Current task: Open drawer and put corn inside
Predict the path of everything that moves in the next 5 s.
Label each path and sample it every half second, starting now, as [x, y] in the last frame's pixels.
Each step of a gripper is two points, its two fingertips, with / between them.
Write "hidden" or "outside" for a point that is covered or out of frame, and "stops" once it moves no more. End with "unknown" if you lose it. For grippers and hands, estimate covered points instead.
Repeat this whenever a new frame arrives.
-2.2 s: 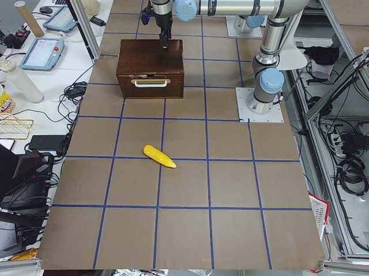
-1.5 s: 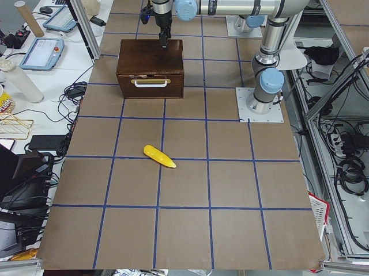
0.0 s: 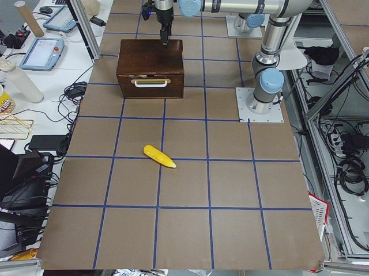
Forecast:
robot's left gripper: [167, 48]/[170, 37] [166, 48]/[170, 37] [165, 53]/[167, 41] [158, 62]/[160, 48] [154, 80]/[156, 64] [150, 92]/[153, 75] [153, 98]/[155, 82] [153, 98]/[155, 82] stops

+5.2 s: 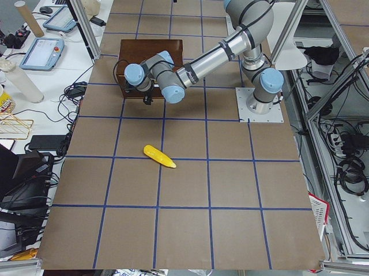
wooden drawer with white handle: [150, 84] [150, 85] [150, 85] [150, 86] [150, 87] [150, 88] [150, 90] [150, 92] [150, 93] stops
robot's left gripper: [152, 101]/[154, 85] [151, 102]/[153, 86] [151, 105]/[154, 89] [150, 106]/[153, 90] [148, 108]/[152, 92] [147, 109]/[151, 94] [146, 112]/[150, 97] [146, 115]/[150, 100] [145, 121]/[150, 105] [145, 125]/[150, 109] [143, 127]/[149, 111]

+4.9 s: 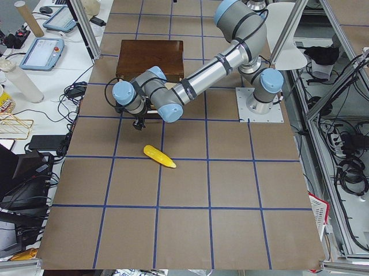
yellow corn cob: [159, 156] [159, 156] [159, 156] [159, 156] [159, 156] [159, 156] [159, 157] [159, 157] [156, 148] [151, 134] [150, 118]
robot's left gripper: [144, 127]/[150, 111] [143, 126]/[150, 110] [146, 139]/[154, 123] [147, 152]/[158, 138] [149, 161]/[160, 147] [151, 162]/[163, 149] [153, 161]/[163, 150] [156, 159]/[161, 153] [154, 152]/[157, 149] [149, 137]/[151, 133] [146, 114]/[148, 110]

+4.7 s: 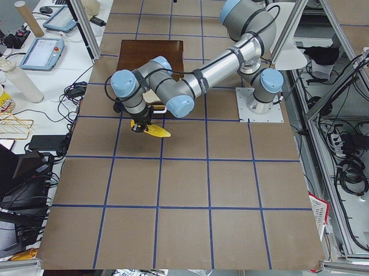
yellow corn cob: [150, 129] [150, 113] [150, 97] [150, 86] [148, 88] [150, 91] [152, 95] stops
robot's left gripper: [147, 130]/[150, 126] [146, 107]/[147, 104] [149, 91]/[149, 88] [150, 88]/[150, 84] [148, 90]/[149, 87] [148, 93]/[148, 89] [146, 95]/[148, 83] [146, 89]/[148, 74] [148, 67]/[150, 54] [158, 47]/[161, 36] [166, 47]/[168, 36]

